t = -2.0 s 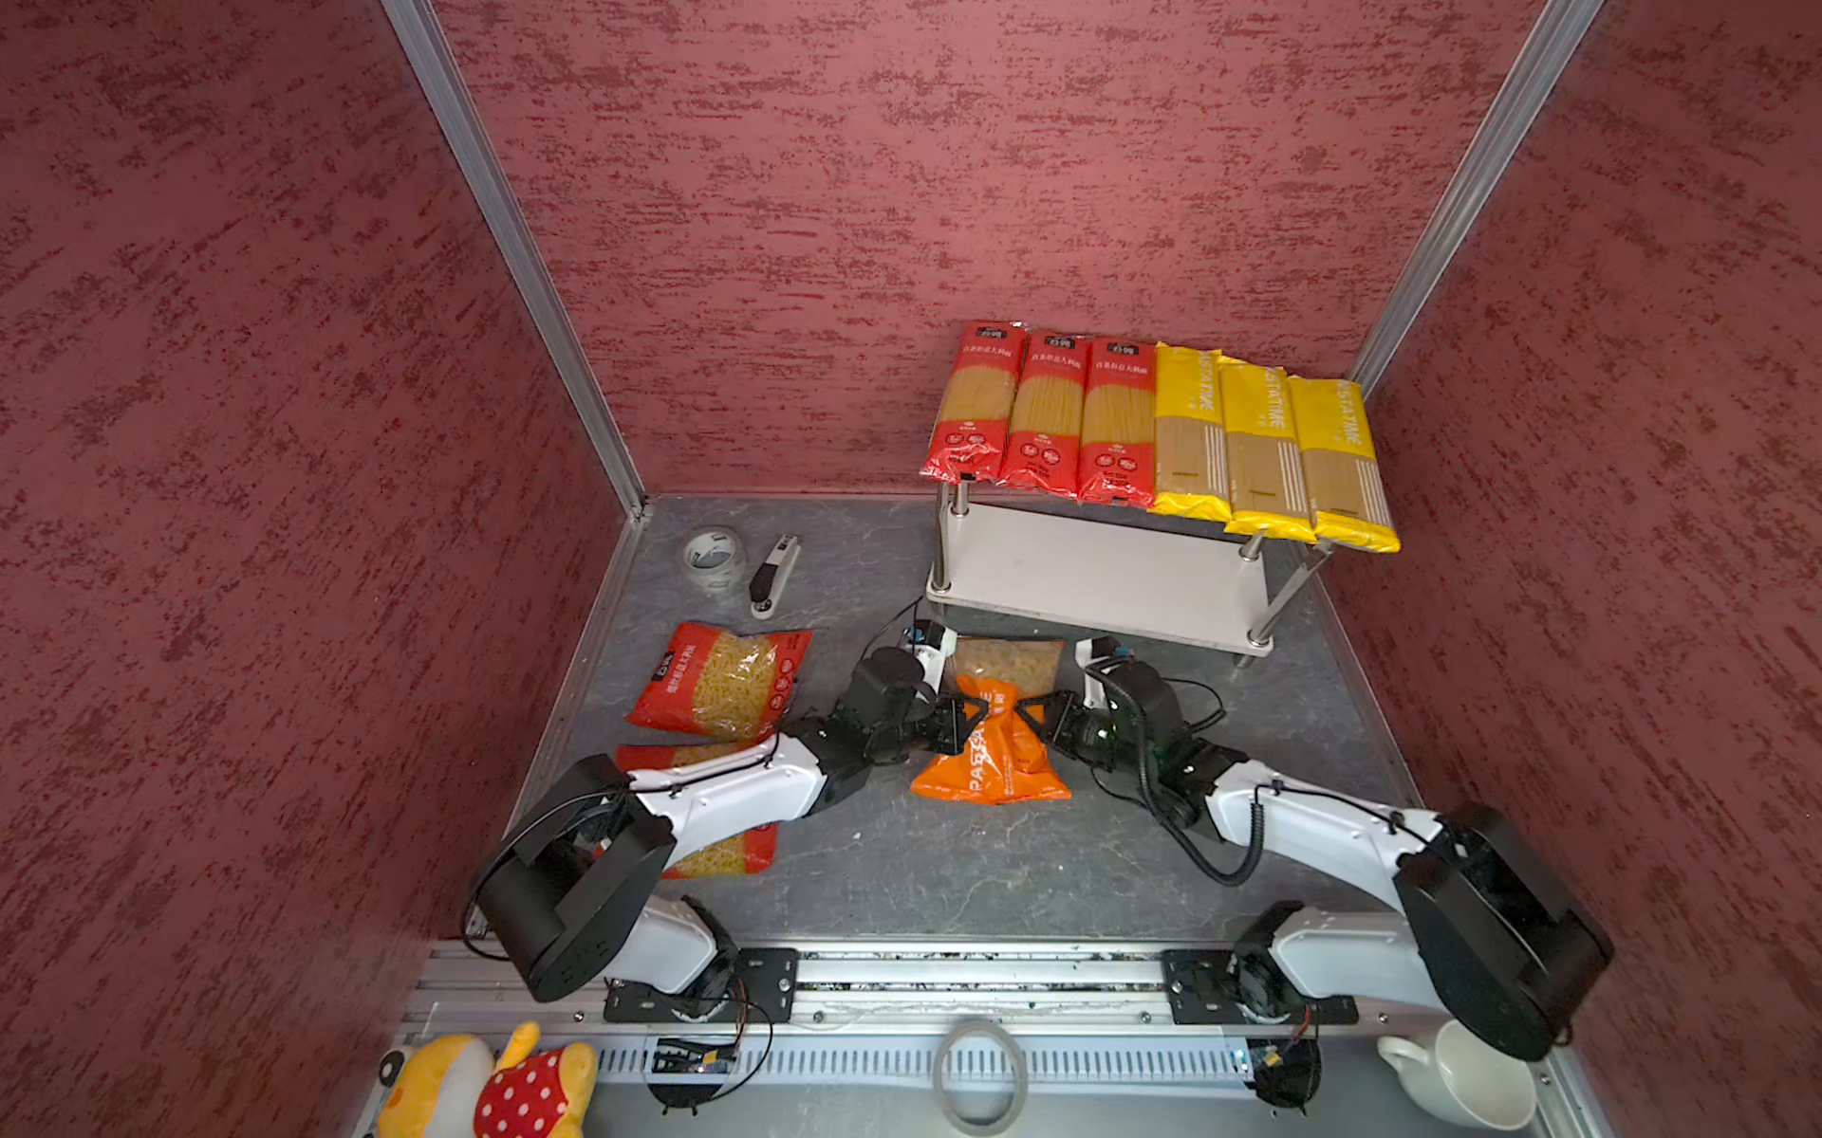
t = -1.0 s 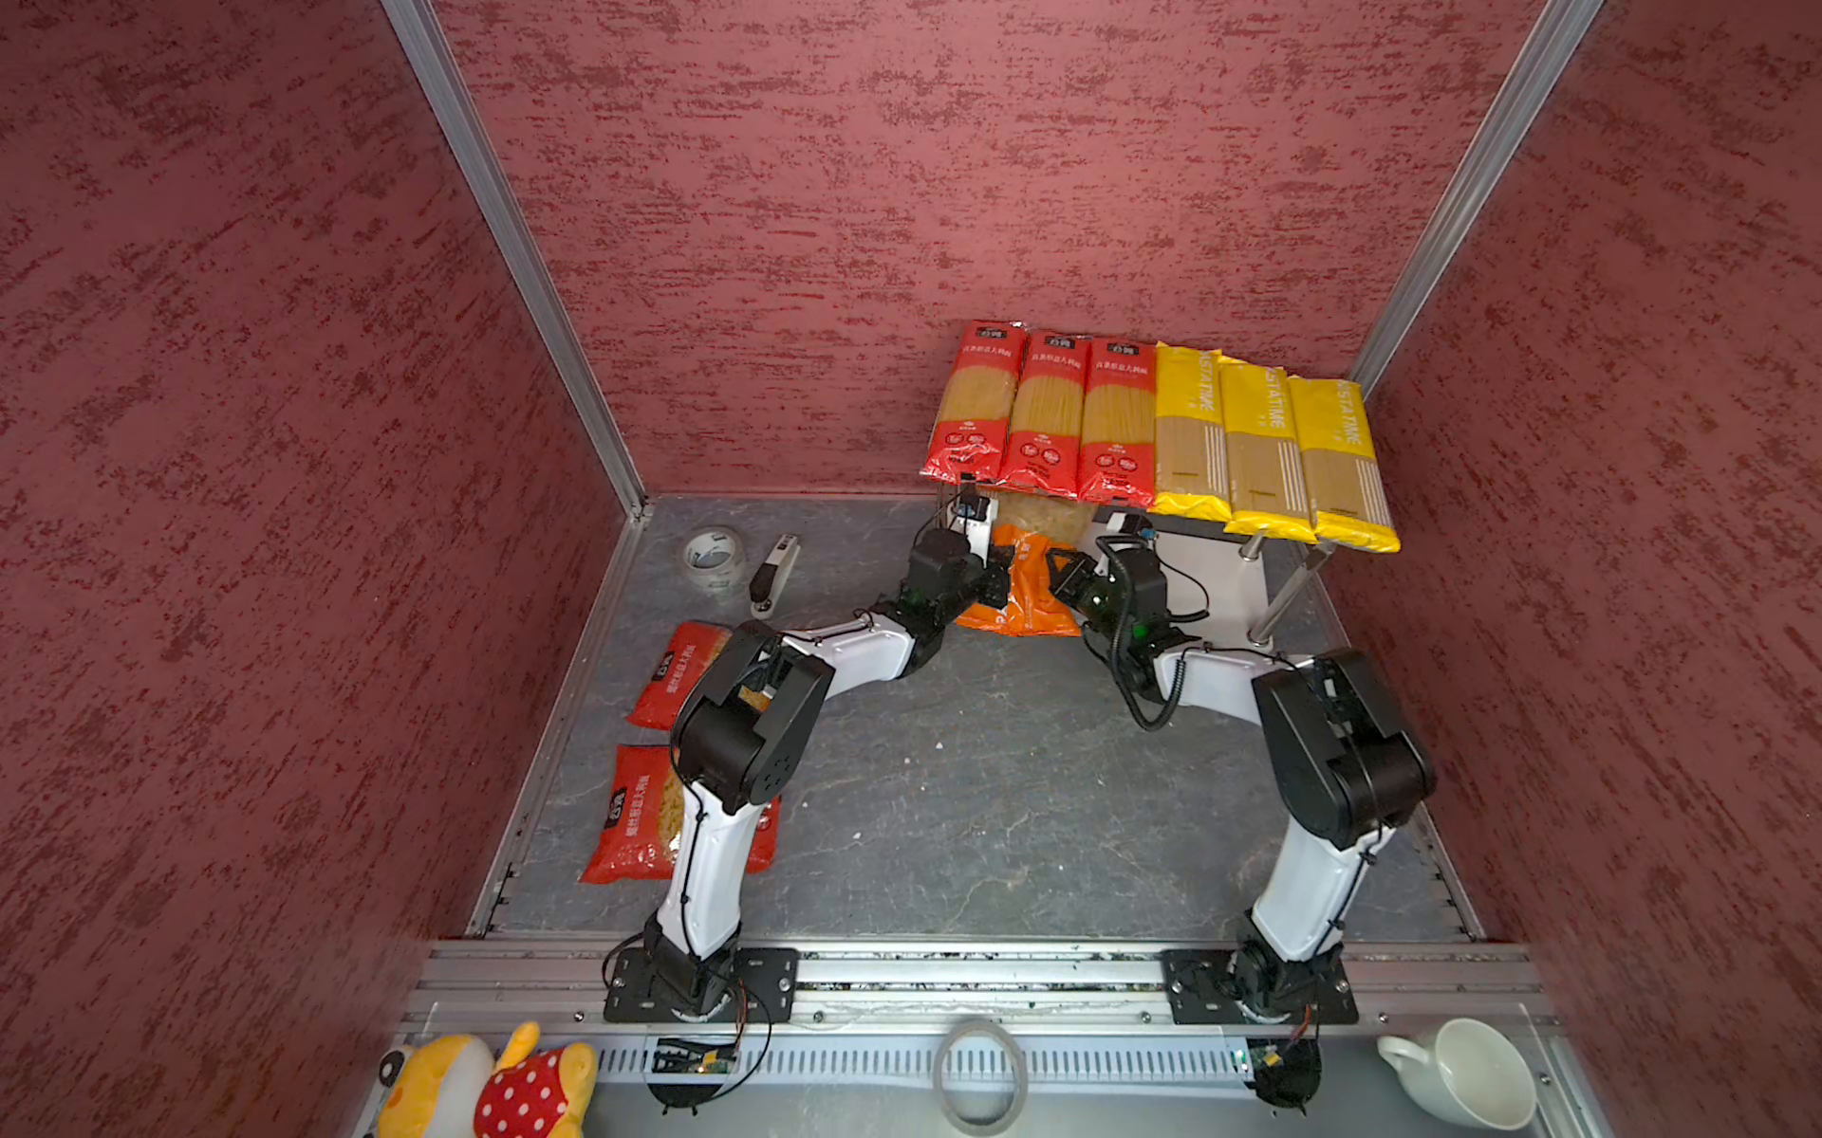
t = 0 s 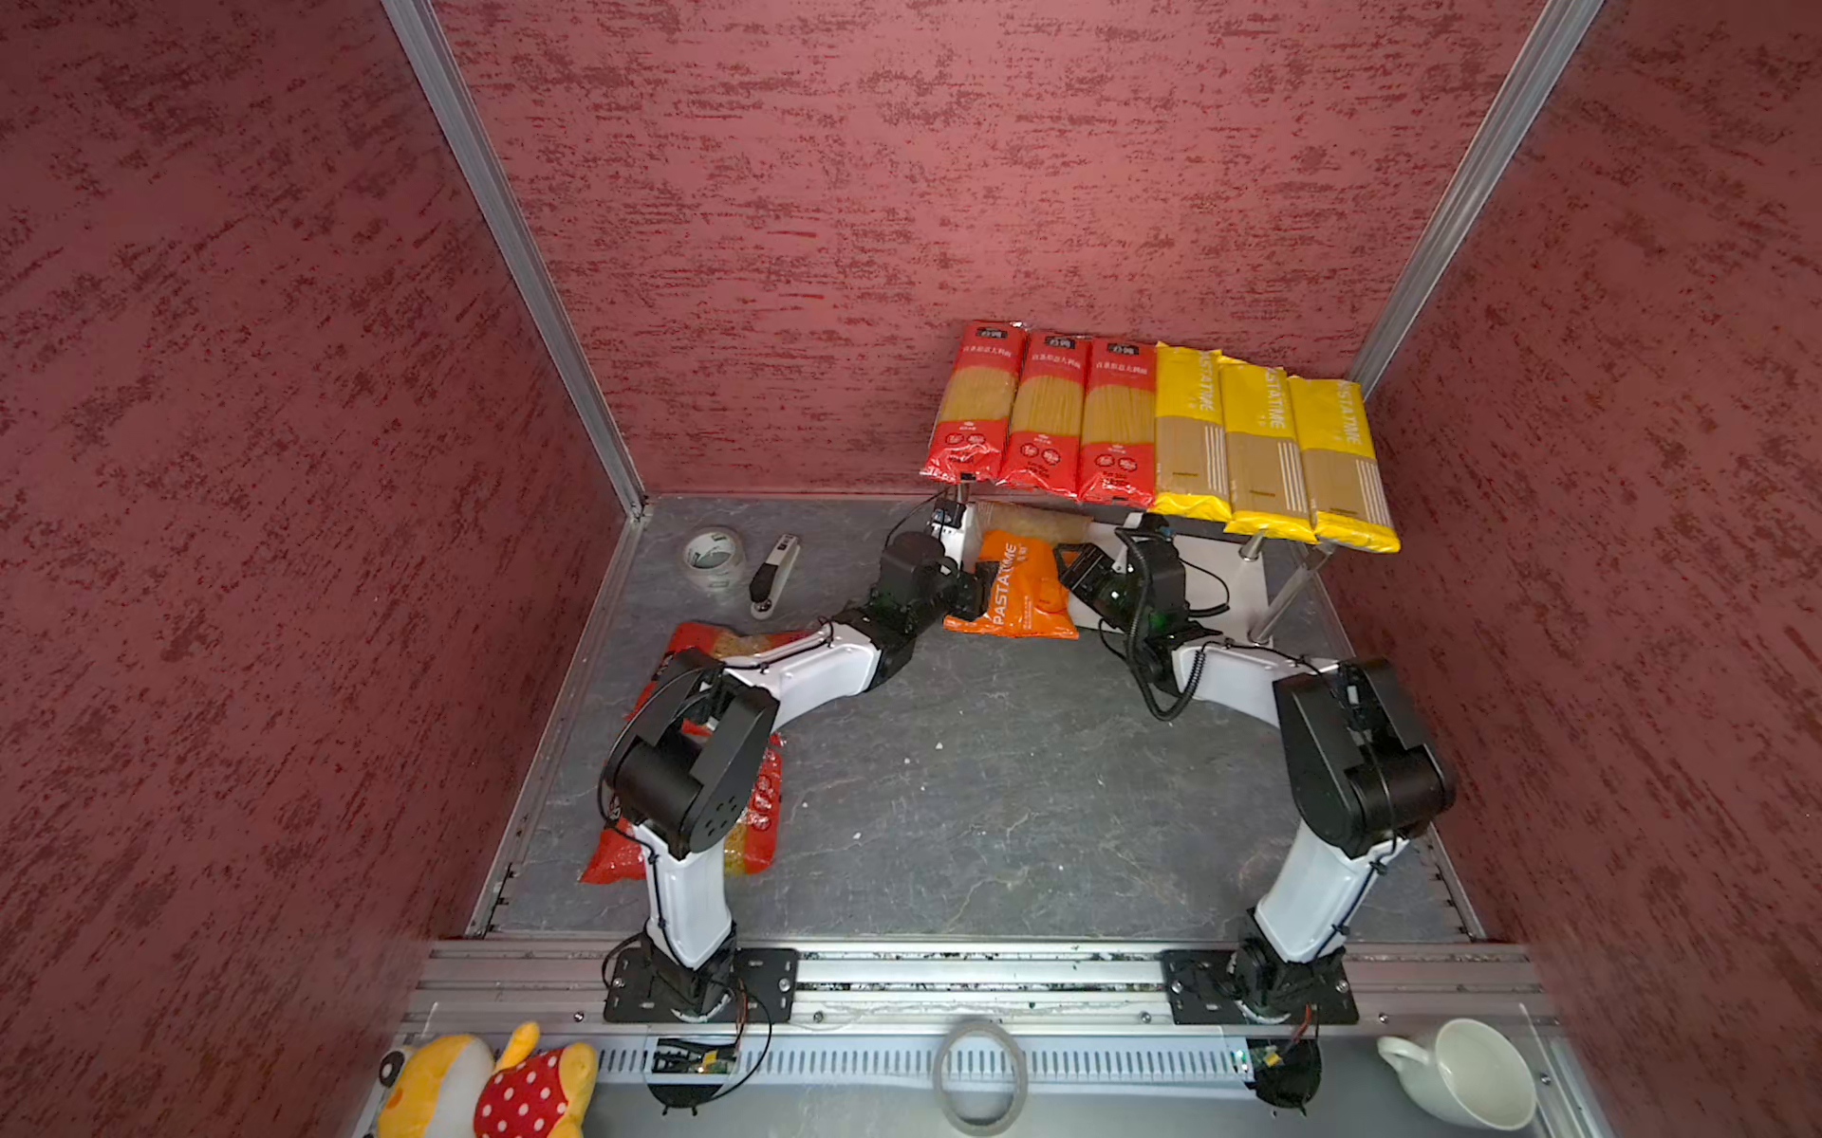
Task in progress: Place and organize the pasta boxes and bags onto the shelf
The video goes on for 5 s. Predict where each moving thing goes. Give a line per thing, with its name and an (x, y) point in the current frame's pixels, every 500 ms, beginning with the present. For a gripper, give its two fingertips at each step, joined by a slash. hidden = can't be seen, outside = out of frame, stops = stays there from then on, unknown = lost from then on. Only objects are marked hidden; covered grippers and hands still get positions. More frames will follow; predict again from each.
robot's left gripper: (959, 554)/(996, 566) (940, 621)/(976, 625) (963, 590)/(972, 591) (962, 594)/(972, 595) (960, 612)/(973, 613) (952, 608)/(969, 609) (927, 603)/(965, 608) (845, 651)/(893, 652) (741, 705)/(790, 687) (725, 721)/(775, 699) (726, 721)/(776, 699)
robot's right gripper: (1062, 547)/(1081, 564) (1052, 579)/(1073, 595) (1046, 574)/(1051, 580) (1033, 565)/(1038, 571) (1060, 551)/(1073, 565) (1019, 561)/(1032, 574) (1045, 563)/(1062, 578) (985, 639)/(1003, 651) (837, 699)/(859, 704) (783, 686)/(803, 694) (787, 694)/(787, 694)

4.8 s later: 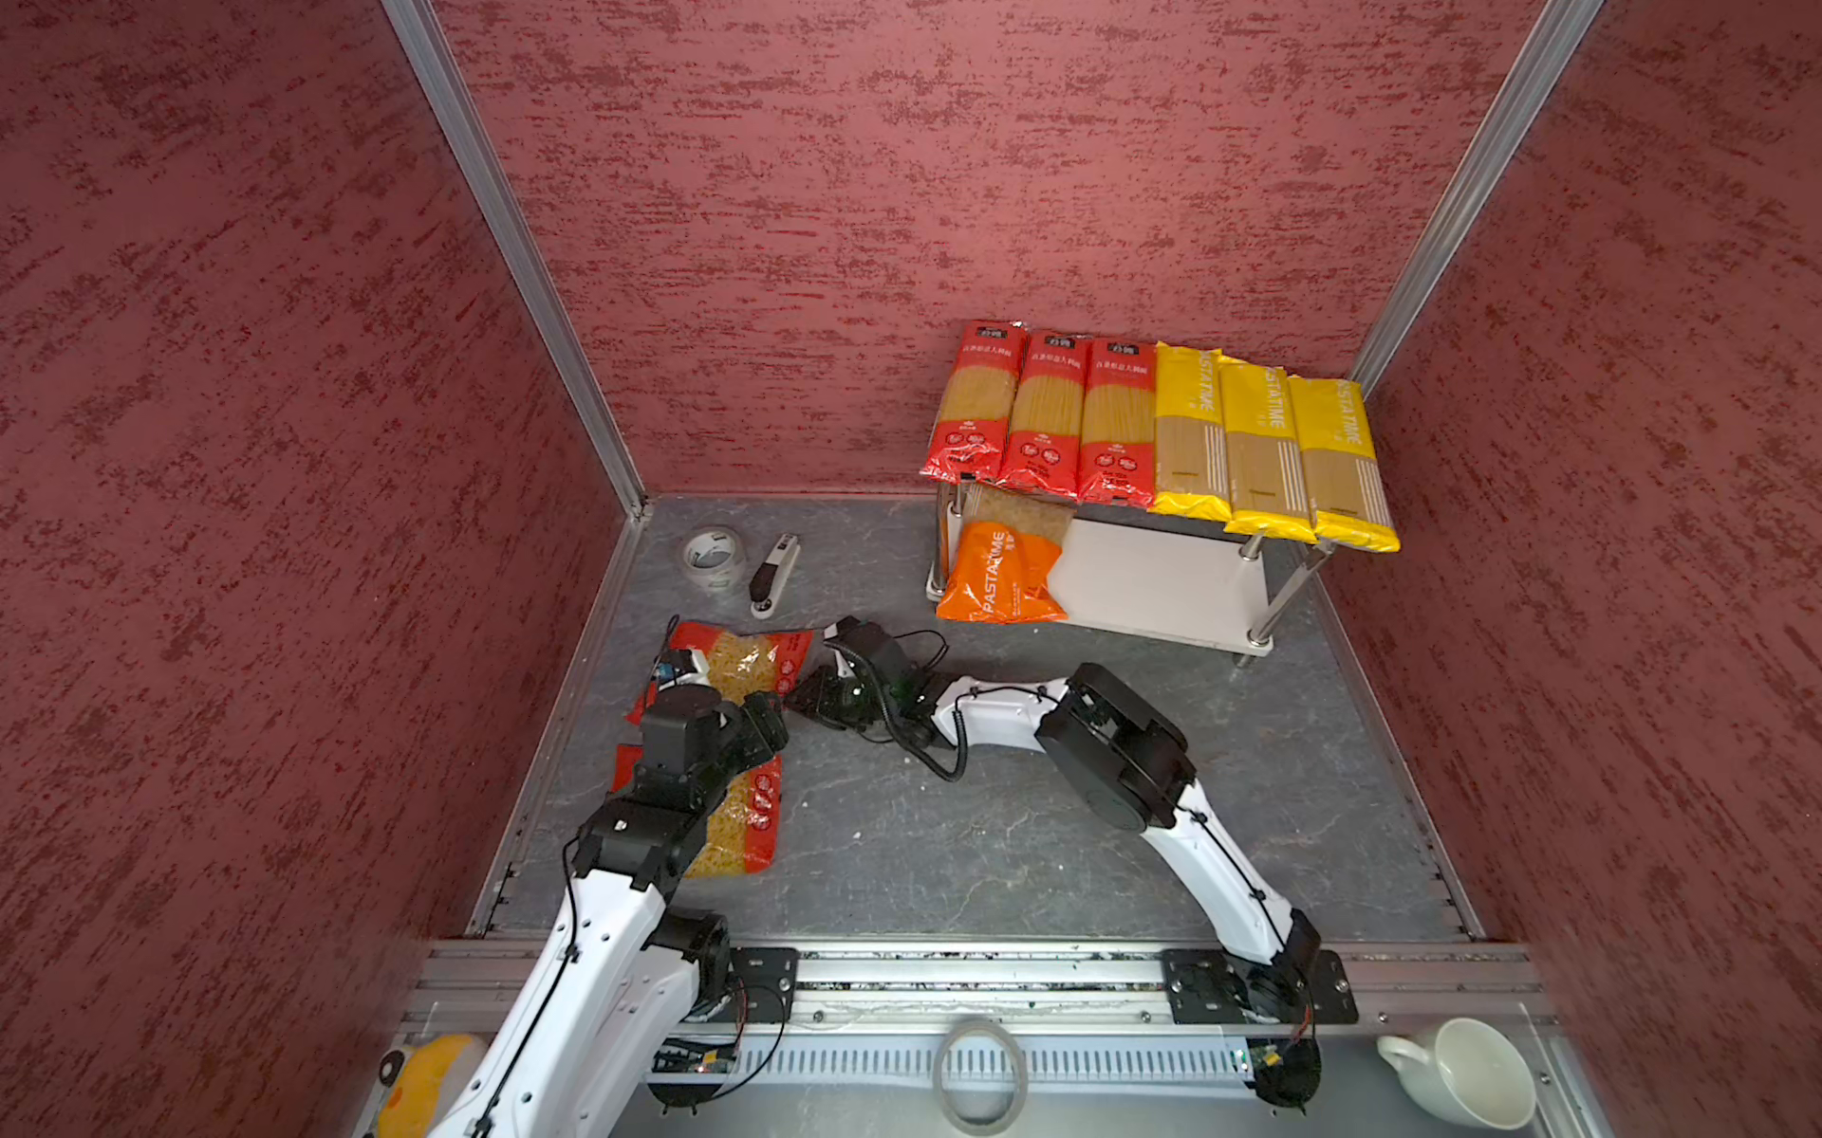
red short-pasta bag: (723, 677) (732, 677) (853, 698) (922, 716) (929, 720) (912, 734) (903, 747) stops
robot's left gripper: (725, 721)/(775, 699) (726, 721)/(776, 699) (768, 720)/(819, 704) (861, 741)/(911, 736) (866, 778)/(914, 764) (853, 776)/(897, 755) (857, 721)/(894, 702) (826, 740)/(867, 720) (870, 764)/(902, 751) (851, 753)/(887, 736) (860, 776)/(895, 763)
robot's right gripper: (788, 697)/(796, 701) (798, 695)/(798, 695) (907, 710)/(907, 710) (983, 743)/(983, 743) (1001, 693)/(1025, 694) (954, 679)/(978, 680) (937, 780)/(964, 778) (962, 739)/(994, 752) (922, 740)/(943, 746) stops

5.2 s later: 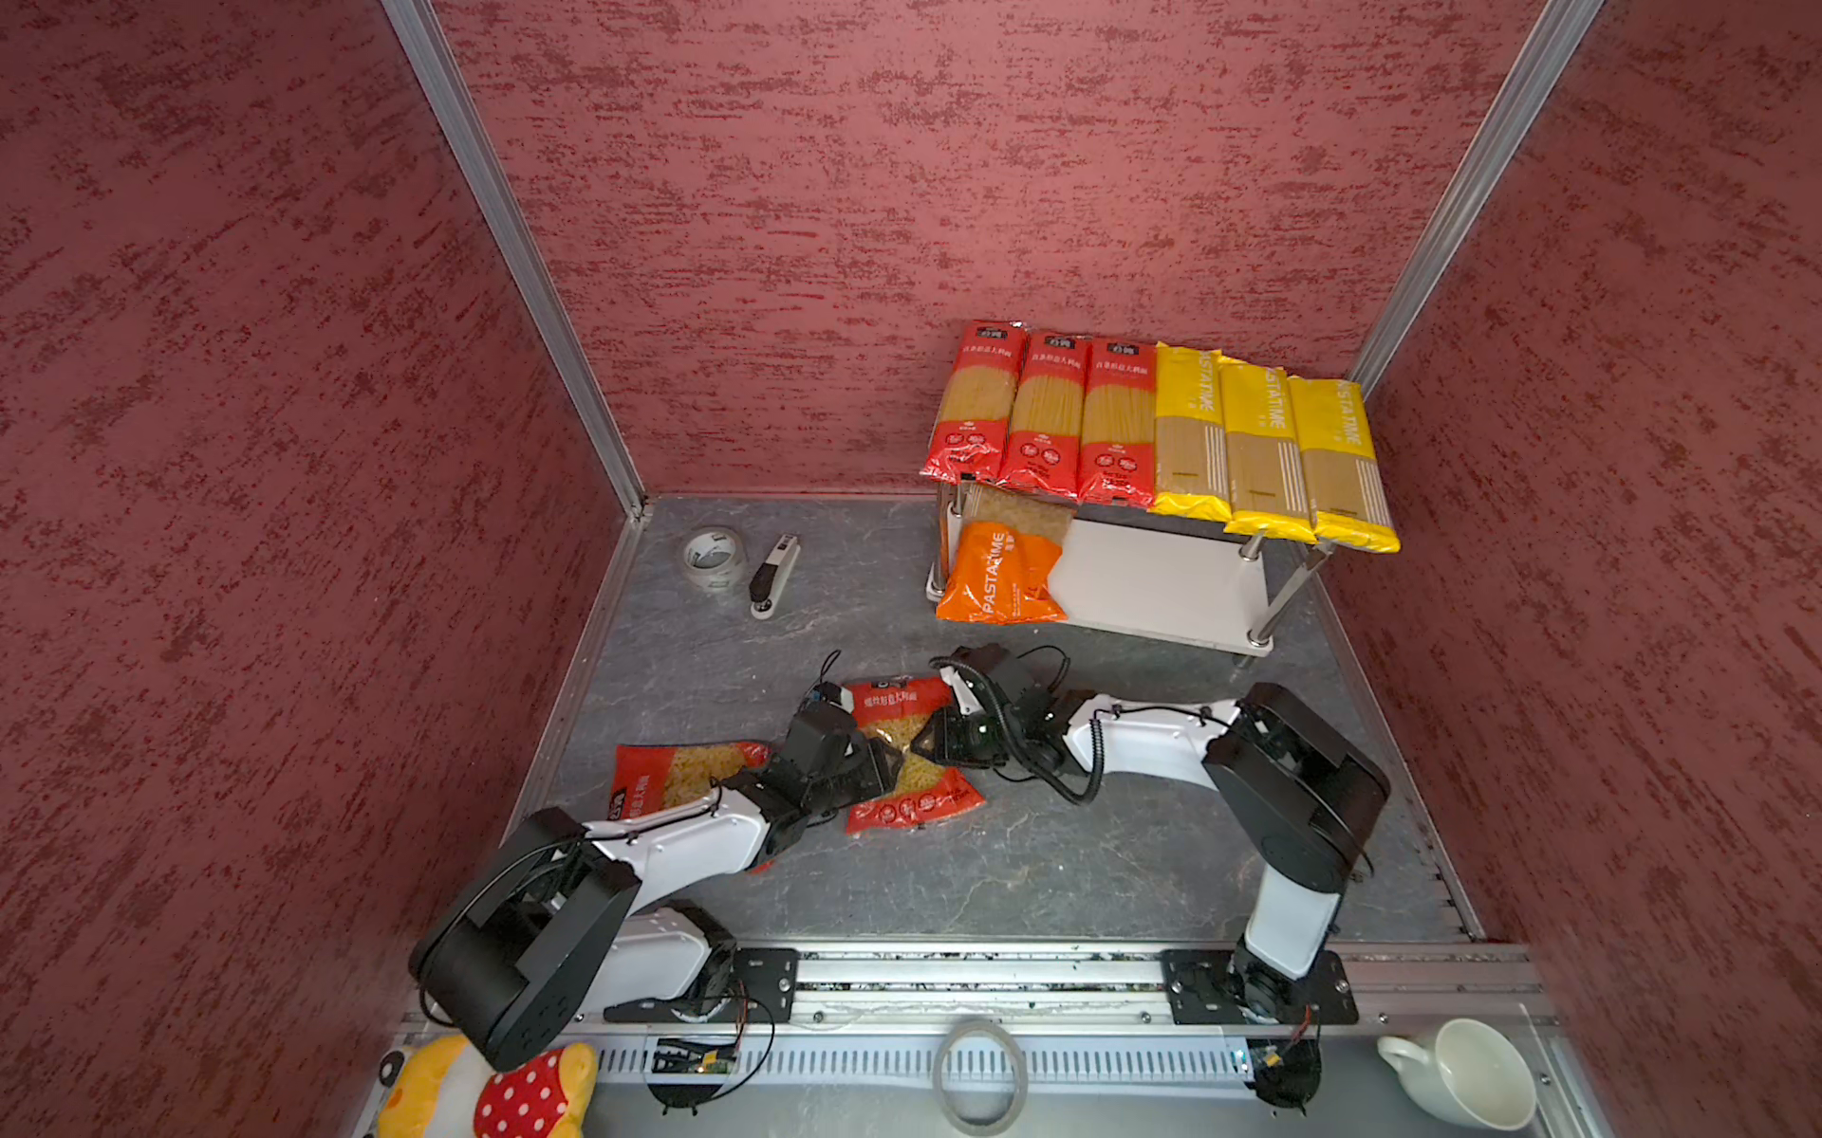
red short-pasta bag: (905, 754) (943, 725) (981, 697) (1019, 669) (1052, 631) (1085, 594) (1106, 573) stops
robot's left gripper: (876, 769)/(902, 760) (888, 758)/(903, 756) (920, 739)/(933, 741) (995, 667)/(1007, 670) (1078, 601)/(1089, 605) (1073, 567)/(1086, 570) (1054, 567)/(1085, 576) (1055, 578)/(1075, 584) (1051, 597)/(1067, 601) (1033, 607)/(1060, 614) (897, 670)/(937, 672)
robot's right gripper: (912, 749)/(930, 752) (921, 747)/(925, 748) (955, 728)/(959, 729) (1032, 662)/(1036, 663) (1117, 603)/(1121, 604) (1115, 573)/(1119, 575) (1127, 562)/(1141, 569) (1141, 546)/(1167, 559) (1128, 566)/(1151, 579) (1154, 581)/(1183, 599) (990, 673)/(1021, 677)

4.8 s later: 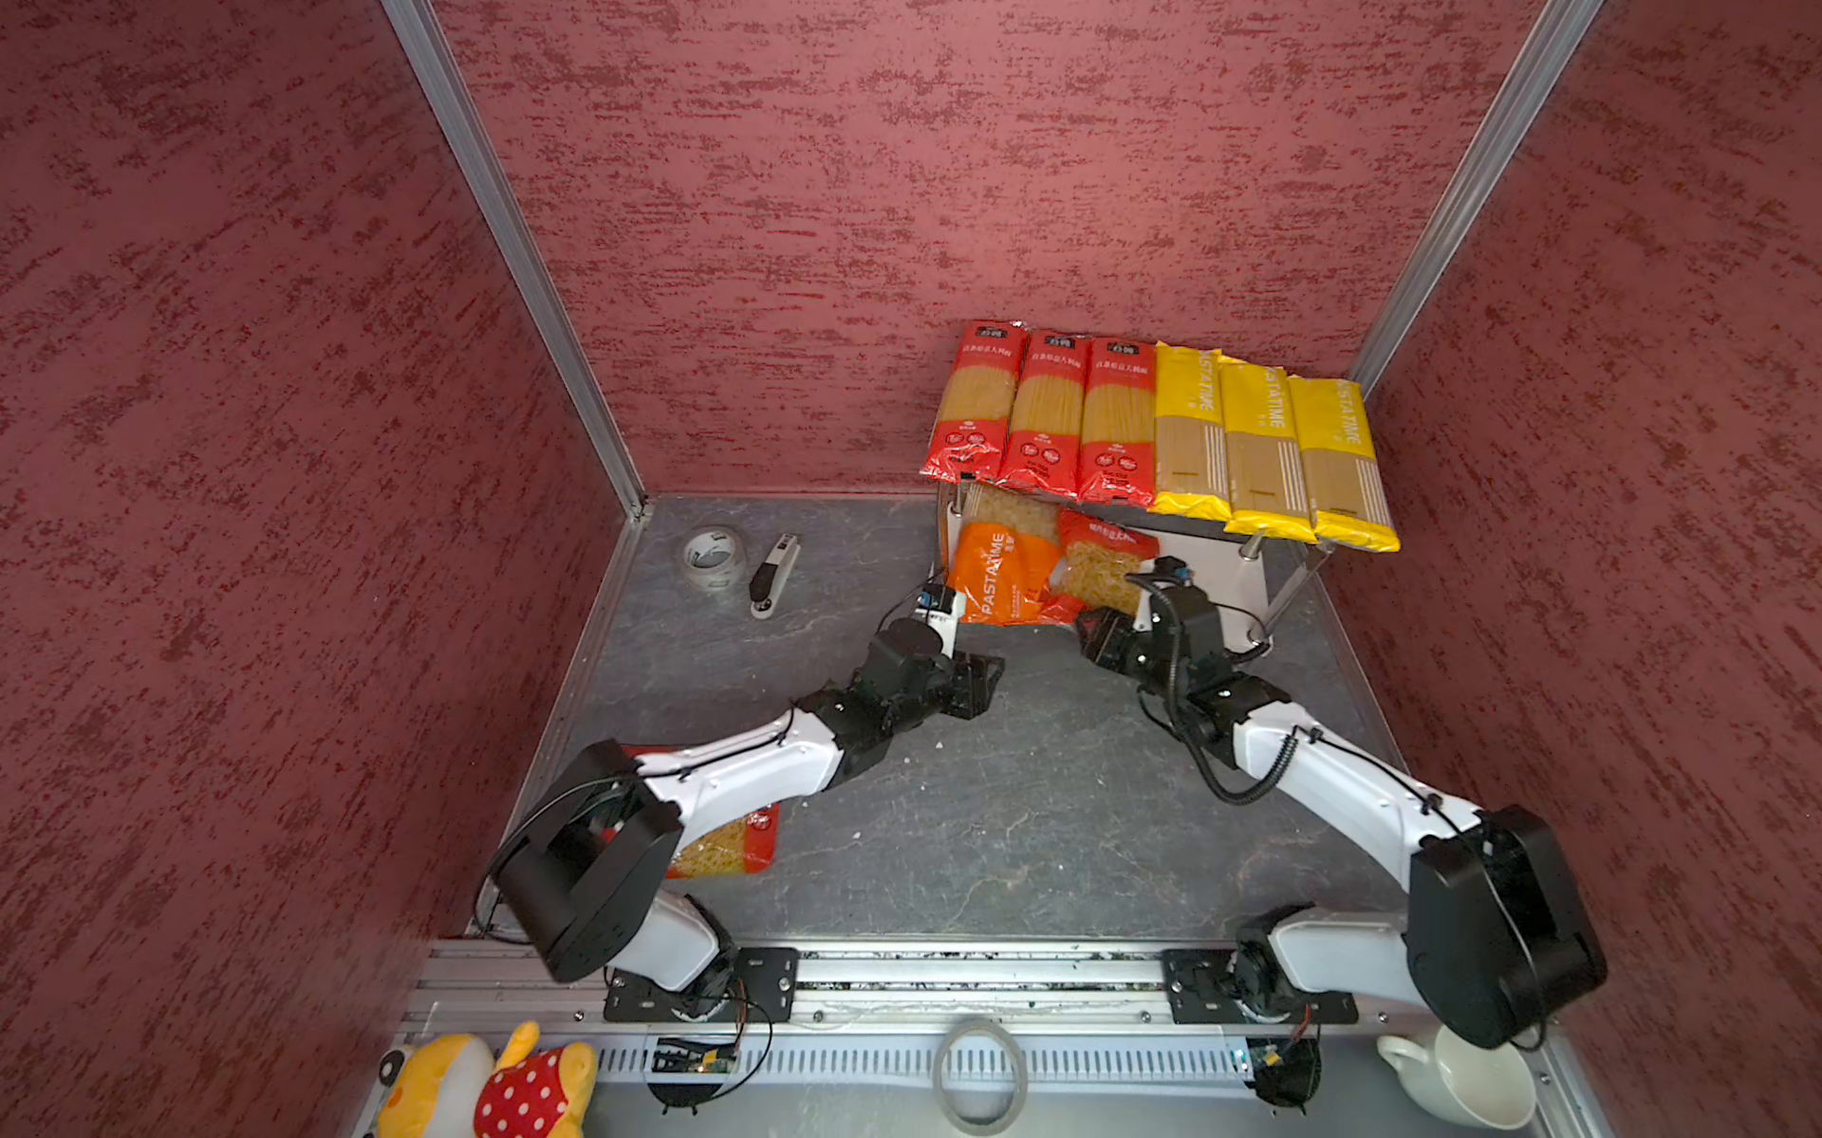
red short-pasta bag: (686, 811) (686, 811) (686, 811) (736, 798) (837, 771) (902, 762) (896, 774) stops
robot's left gripper: (965, 657)/(1001, 664) (809, 695)/(851, 689) (753, 705)/(799, 694) (753, 697)/(800, 686) (793, 700)/(838, 692) (802, 705)/(848, 694) (796, 768)/(840, 747) (852, 767)/(882, 754) (844, 757)/(883, 742) (851, 763)/(890, 750) (878, 757)/(901, 751)
robot's right gripper: (1078, 619)/(1108, 630) (861, 732)/(890, 729) (762, 751)/(786, 749) (765, 771)/(766, 770) (930, 723)/(931, 723) (942, 811)/(962, 811) (951, 725)/(980, 729) (905, 746)/(926, 749) (904, 745)/(932, 748) (921, 739)/(950, 744) (903, 758)/(920, 760)

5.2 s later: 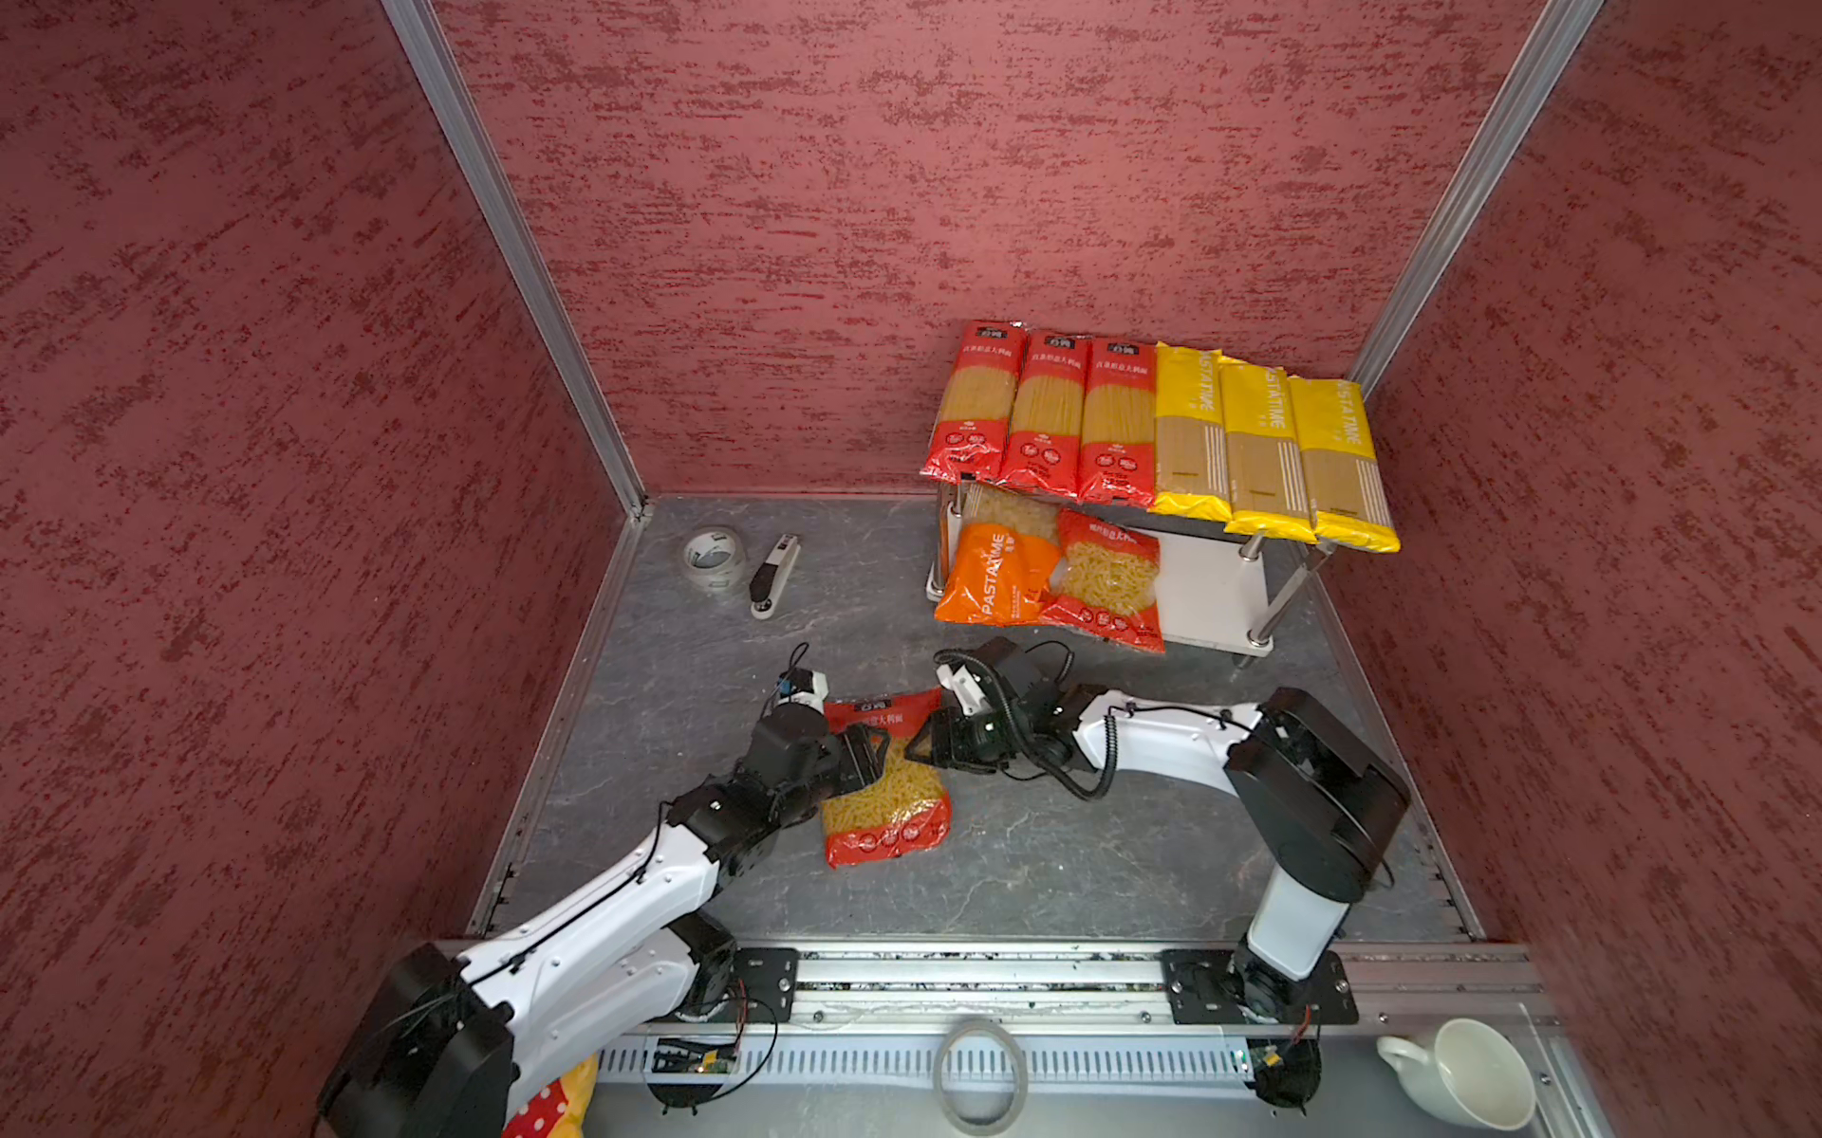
red short-pasta bag: (885, 777) (883, 777) (885, 768) (883, 771) (885, 768) (905, 760) (979, 760) (1016, 769) (1026, 770) (1036, 766) (1055, 746)
robot's left gripper: (850, 748)/(886, 737) (823, 779)/(865, 764) (855, 781)/(883, 772) (838, 763)/(877, 750) (840, 795)/(879, 780) (879, 769)/(895, 765) (961, 711)/(968, 711) (974, 713)/(997, 715) (964, 781)/(1000, 781) (1001, 771)/(1012, 770) (1026, 752)/(1031, 752)
robot's right gripper: (909, 752)/(936, 757) (917, 760)/(946, 767) (903, 762)/(920, 765) (911, 758)/(918, 759) (912, 757)/(917, 758) (930, 750)/(932, 750) (976, 732)/(977, 732) (1033, 745)/(1035, 745) (1048, 760)/(1049, 760) (1053, 759)/(1054, 759) (1072, 740)/(1074, 740)

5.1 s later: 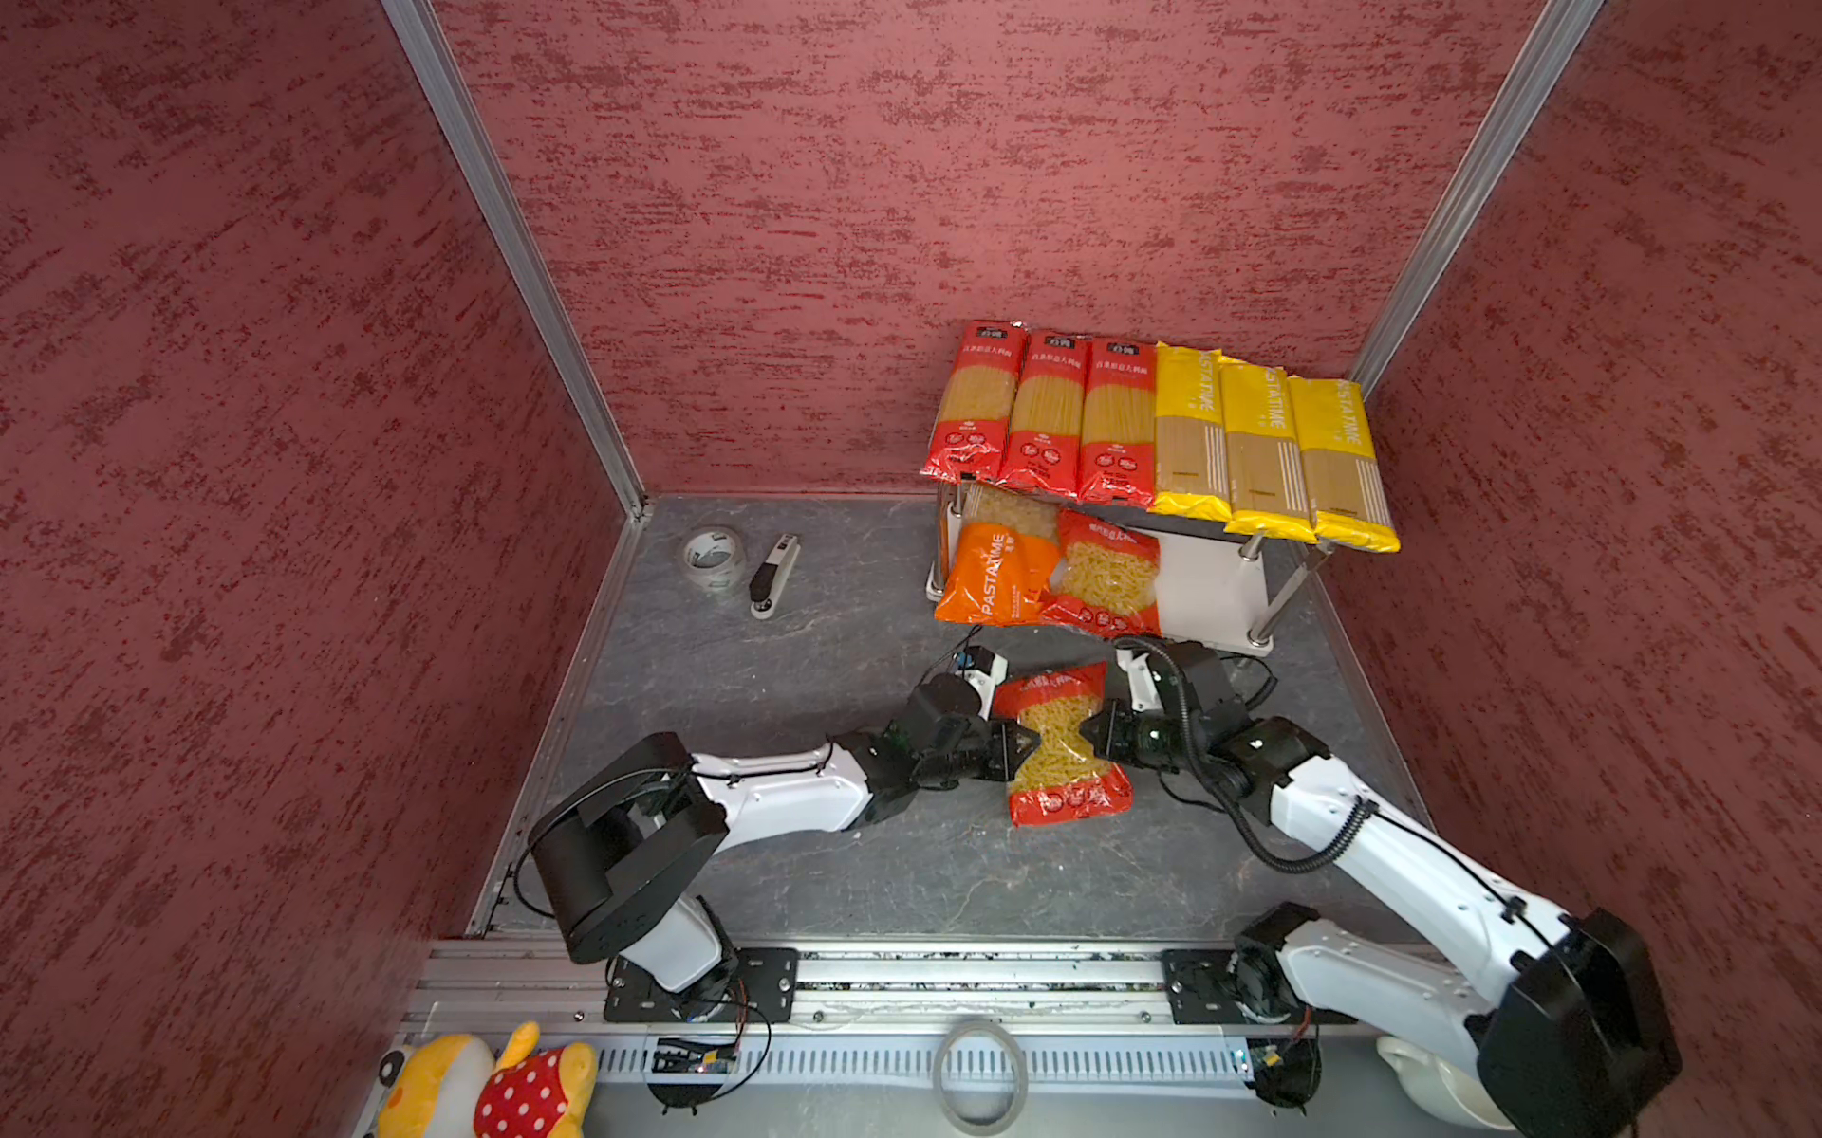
red short-pasta bag: (1059, 743) (1122, 673) (1176, 603) (1192, 592) (1199, 591) stops
robot's left gripper: (1034, 741)/(1040, 741) (1104, 667)/(1110, 669) (1155, 599)/(1160, 601) (1180, 589)/(1185, 591) (1179, 579)/(1185, 581) (1189, 574)/(1196, 576) (1170, 570)/(1207, 585) (1109, 629)/(1149, 658) (927, 635)/(977, 664) (661, 669)/(717, 656) (718, 645)/(768, 641)
robot's right gripper: (1080, 730)/(1082, 731) (1148, 665)/(1150, 666) (1203, 592)/(1205, 593) (1225, 586)/(1233, 592) (1237, 566)/(1269, 589) (1236, 587)/(1270, 613) (1217, 596)/(1249, 620) (1209, 611)/(1241, 635) (1218, 632)/(1263, 655) (1255, 646)/(1305, 672) (1251, 641)/(1309, 671)

